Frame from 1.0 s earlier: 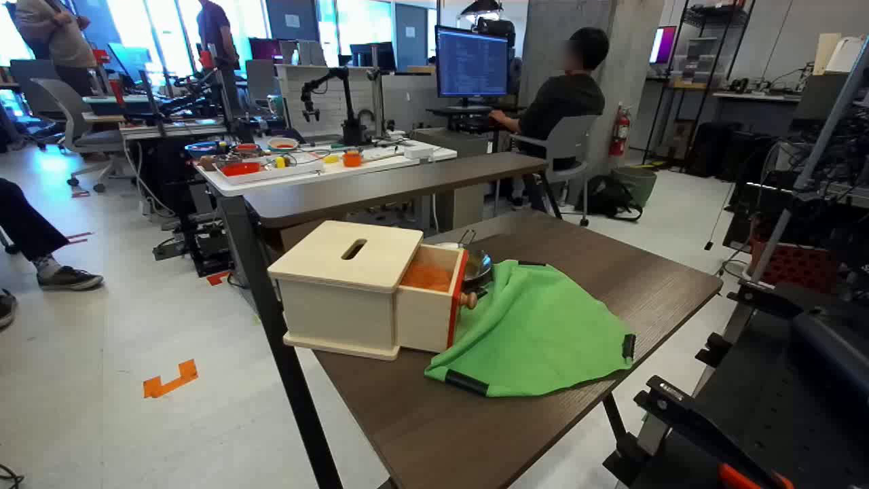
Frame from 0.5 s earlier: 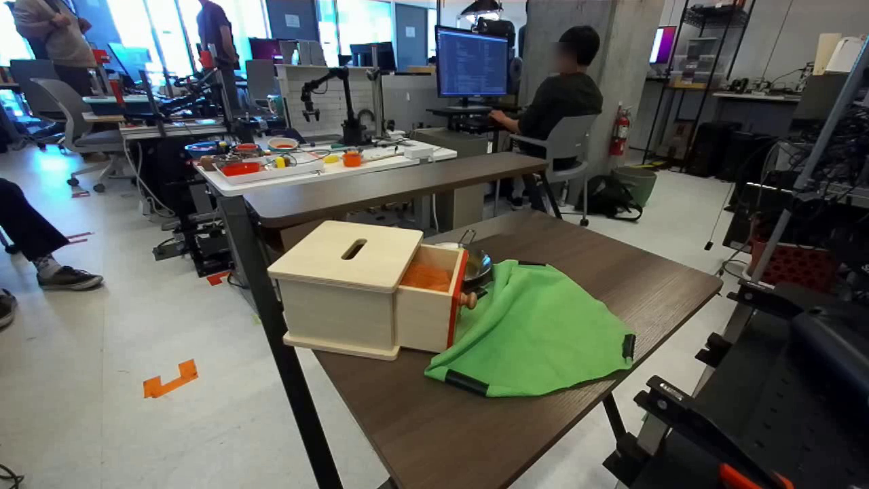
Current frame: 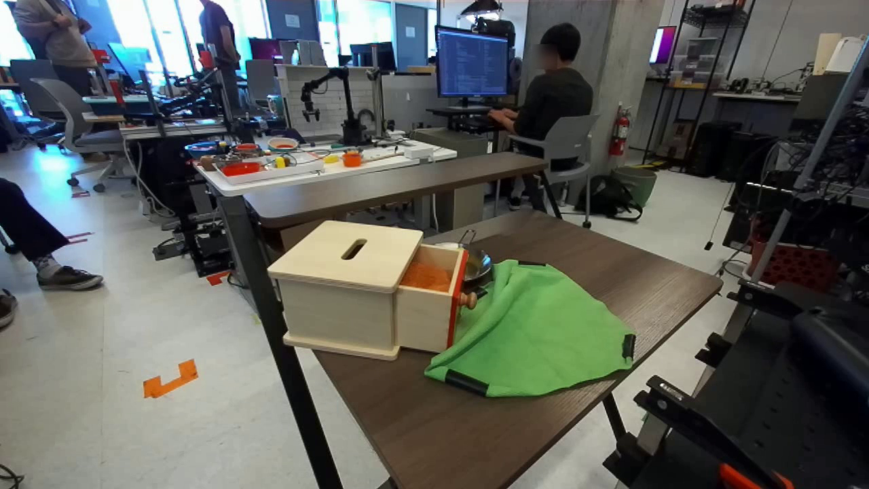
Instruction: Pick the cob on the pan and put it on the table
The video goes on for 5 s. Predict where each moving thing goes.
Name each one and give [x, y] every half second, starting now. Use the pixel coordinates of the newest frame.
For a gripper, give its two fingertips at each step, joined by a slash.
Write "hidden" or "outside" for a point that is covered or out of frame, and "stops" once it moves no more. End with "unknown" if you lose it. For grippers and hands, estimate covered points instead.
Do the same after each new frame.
black robot gripper: outside outside outside [686, 38]/[756, 43] [622, 103]/[700, 105] [559, 171]/[630, 175] [497, 216]/[561, 222] [455, 244]/[515, 252] [442, 254]/[492, 262] [446, 260]/[476, 267] [456, 260]/[474, 264]

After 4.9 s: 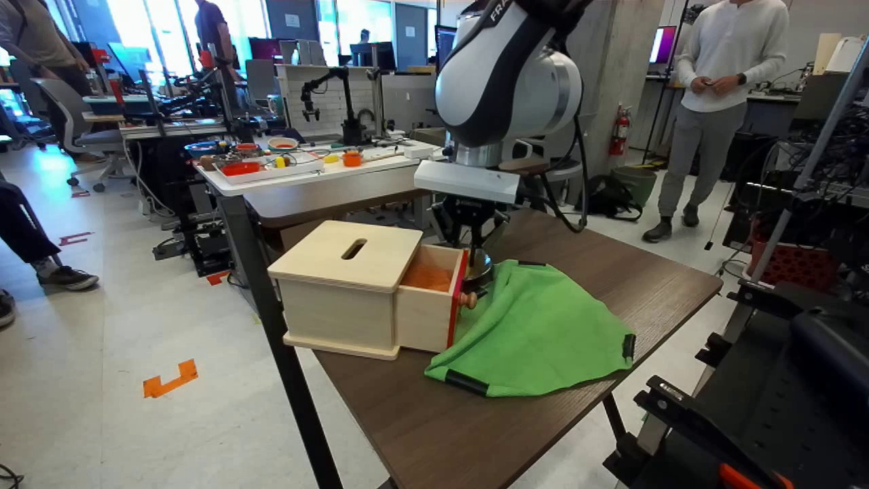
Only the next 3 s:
yellow toy corn cob: hidden [472, 253] [514, 220] [577, 227] [594, 237] [599, 246] [605, 256]
black robot gripper: [454, 264]/[471, 268] [464, 251]/[480, 255] [506, 217]/[524, 220] [568, 224]/[586, 227] [579, 220]/[609, 223] [577, 211]/[622, 215] [575, 202]/[635, 206]

